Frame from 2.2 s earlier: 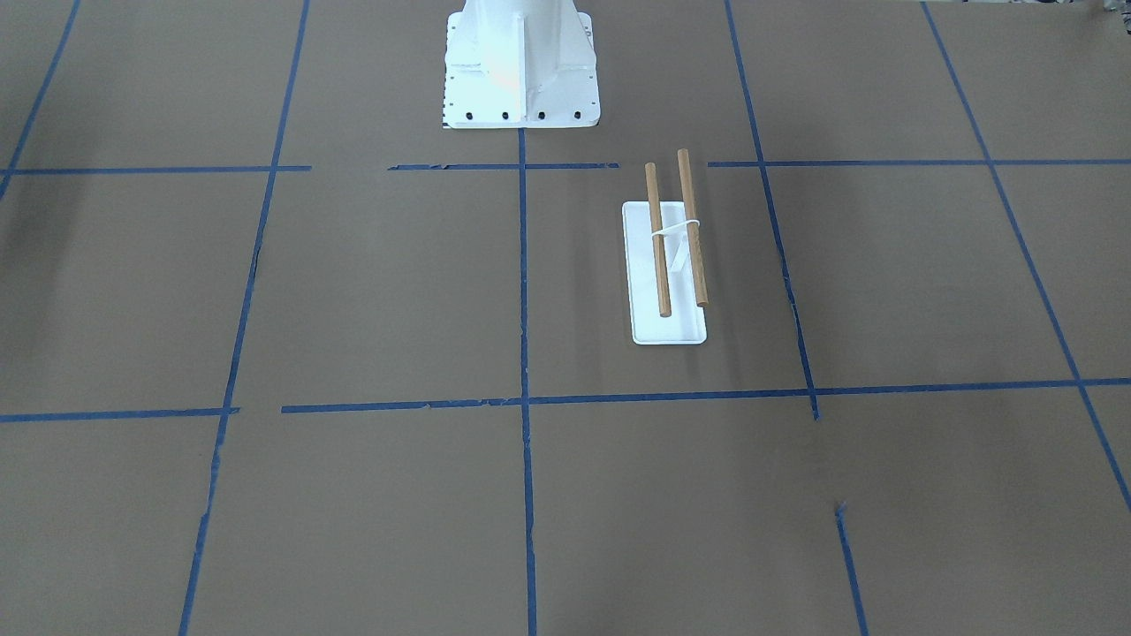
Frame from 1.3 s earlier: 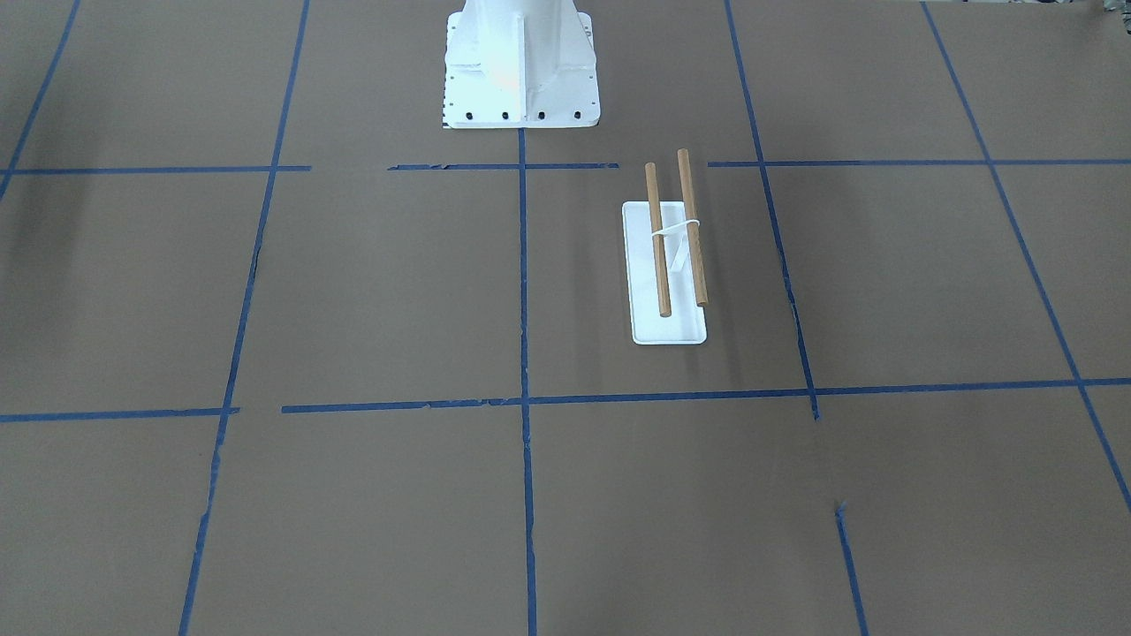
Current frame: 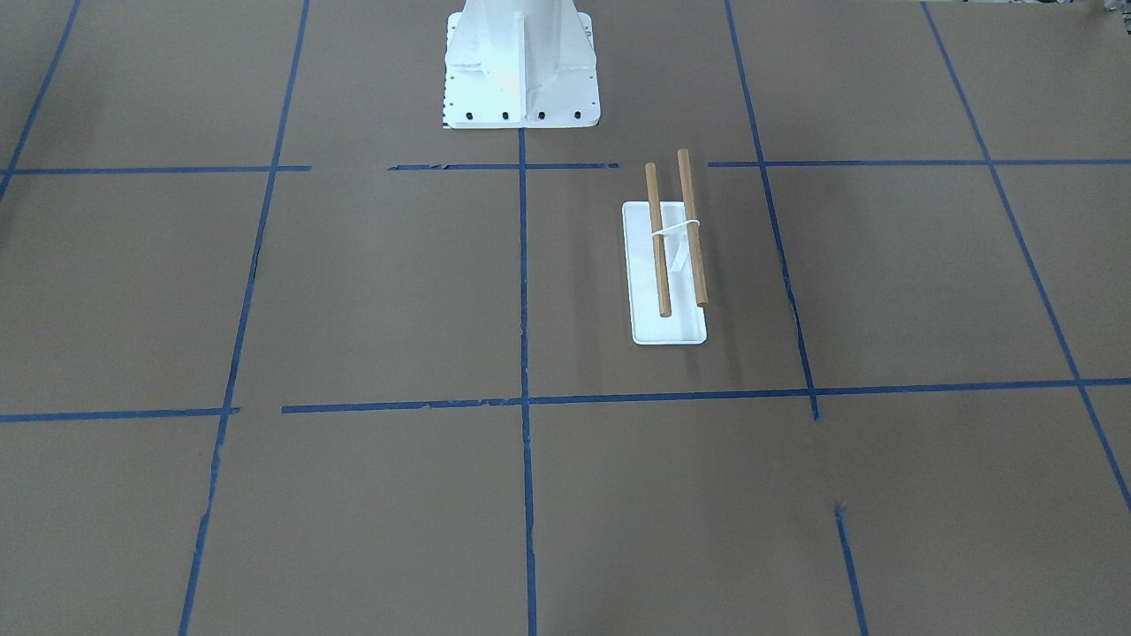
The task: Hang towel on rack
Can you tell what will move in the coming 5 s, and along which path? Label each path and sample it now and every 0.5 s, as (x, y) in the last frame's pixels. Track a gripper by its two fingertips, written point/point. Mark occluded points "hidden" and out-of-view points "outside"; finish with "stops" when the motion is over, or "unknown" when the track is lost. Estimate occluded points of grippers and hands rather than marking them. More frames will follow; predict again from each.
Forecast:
purple towel: hidden hidden hidden (75, 309) (202, 306) (329, 303) (393, 285) (427, 266) (461, 246) (486, 233) (492, 233)
robot's left gripper: outside outside outside outside outside/(1046, 269) (897, 276)/(834, 261) (684, 248)/(627, 258) (592, 253)/(542, 275) (563, 248)/(515, 272) (541, 238)/(502, 256) (517, 244)/(515, 245)
robot's right gripper: outside outside outside outside (57, 260)/(56, 260) (272, 246)/(271, 247) (376, 211)/(376, 211) (442, 181)/(441, 182) (465, 165)/(464, 165) (469, 156)/(469, 156) (467, 155)/(467, 156)

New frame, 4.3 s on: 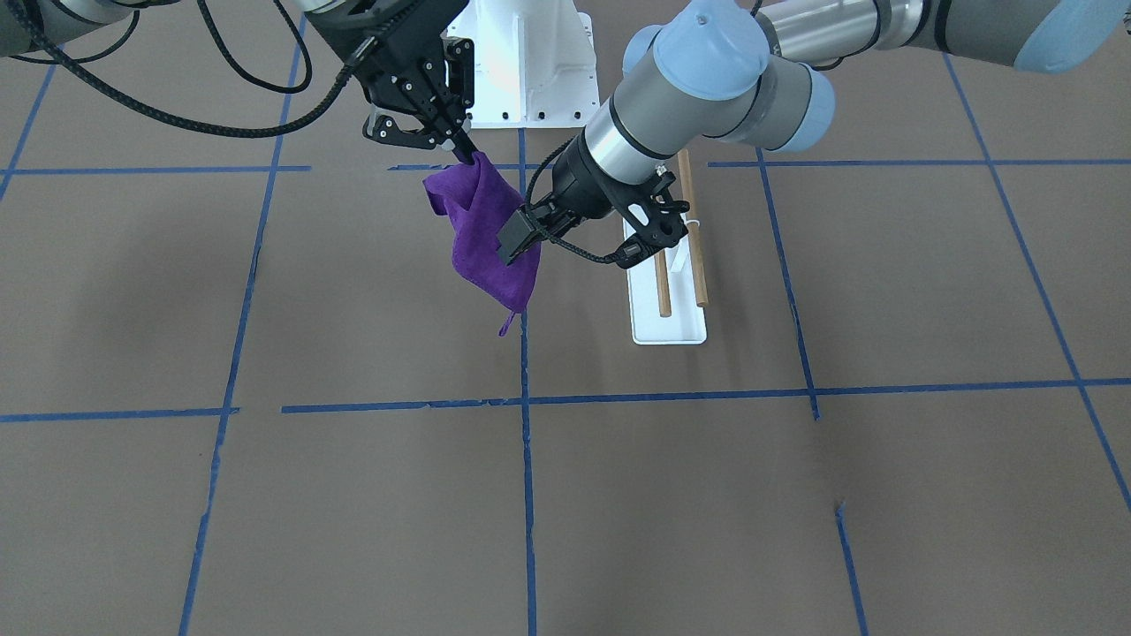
purple towel: (484, 233) (490, 233) (495, 233) (549, 239) (619, 247) (642, 251) (654, 253) (666, 256) stops
robot's left gripper: (548, 239)/(502, 260) (518, 244)/(513, 246) (524, 247)/(522, 248) (563, 238)/(562, 239) (622, 226)/(620, 227) (710, 239)/(708, 239) (750, 251)/(749, 252) (761, 261)/(755, 263) (808, 260)/(759, 263) (966, 284)/(899, 270) outside/(1129, 260)
robot's right gripper: (469, 158)/(468, 158) (469, 155)/(469, 155) (462, 159)/(459, 162) (428, 164)/(377, 202) (341, 216)/(272, 252) (142, 281)/(64, 326) outside outside outside outside outside

